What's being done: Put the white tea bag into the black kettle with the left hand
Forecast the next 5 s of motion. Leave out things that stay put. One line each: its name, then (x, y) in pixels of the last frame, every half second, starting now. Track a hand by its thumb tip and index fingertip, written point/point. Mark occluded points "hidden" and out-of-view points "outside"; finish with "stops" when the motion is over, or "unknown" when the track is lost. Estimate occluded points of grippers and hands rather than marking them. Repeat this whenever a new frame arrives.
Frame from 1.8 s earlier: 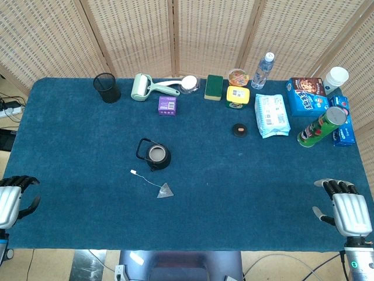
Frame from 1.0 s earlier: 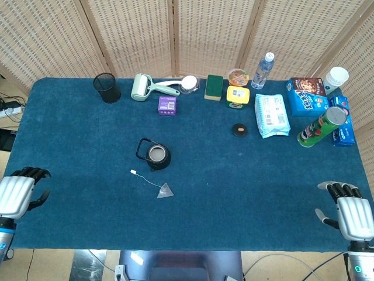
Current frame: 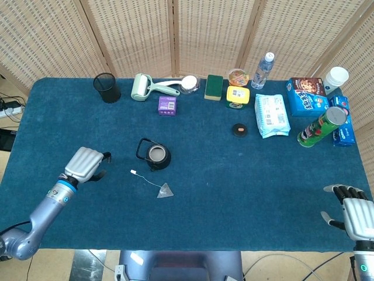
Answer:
white tea bag: (164, 190) (164, 190) (164, 190) (164, 190) (164, 190) (164, 190) (164, 190) (160, 186) (159, 174) (163, 163) (159, 156)
left robot hand: (105, 171)/(110, 162) (116, 172)/(120, 165) (126, 173)/(128, 168) (130, 174)/(132, 170) (131, 174)/(133, 170) (133, 174)/(134, 170) (134, 172)/(136, 169) (139, 164)/(140, 161) (150, 152)/(150, 149) (157, 145)/(158, 142) (153, 139)/(153, 136)
right robot hand: (321, 212)/(324, 189) (324, 213)/(326, 190) (327, 214)/(330, 191) (331, 215)/(335, 192) (334, 215)/(338, 193) (335, 215)/(340, 193) (336, 215)/(340, 193) (335, 215)/(339, 193) (334, 216)/(339, 194) stops

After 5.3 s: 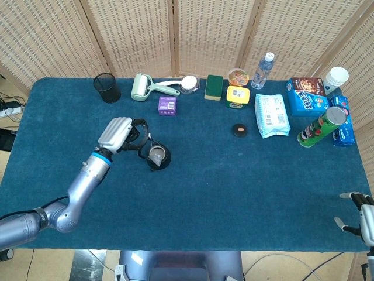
left robot hand: (147, 137)/(148, 133) (144, 133)/(145, 129) (148, 137)/(149, 133) (158, 150)/(158, 146) (160, 166)/(161, 159) (152, 165)/(159, 154) (145, 165)/(159, 153) (144, 165)/(157, 152) (147, 166)/(158, 154) stops
right robot hand: (335, 218)/(340, 196) (335, 218)/(339, 196) (335, 218)/(340, 196) (338, 219)/(344, 198) (340, 222)/(346, 200) (339, 223)/(344, 201) (339, 223)/(345, 202) (341, 225)/(347, 203) (344, 226)/(351, 204) (345, 227)/(352, 205) (347, 227)/(354, 206)

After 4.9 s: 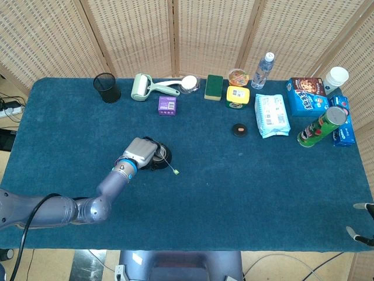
left robot hand: (148, 167)/(160, 155) (150, 162)/(161, 146) (149, 165)/(160, 152) (149, 168)/(159, 154) (147, 170)/(158, 152) (147, 172)/(157, 154) (146, 174)/(159, 154) (145, 174)/(158, 153) (148, 173)/(161, 153) (145, 173)/(158, 151) (128, 173)/(141, 146)

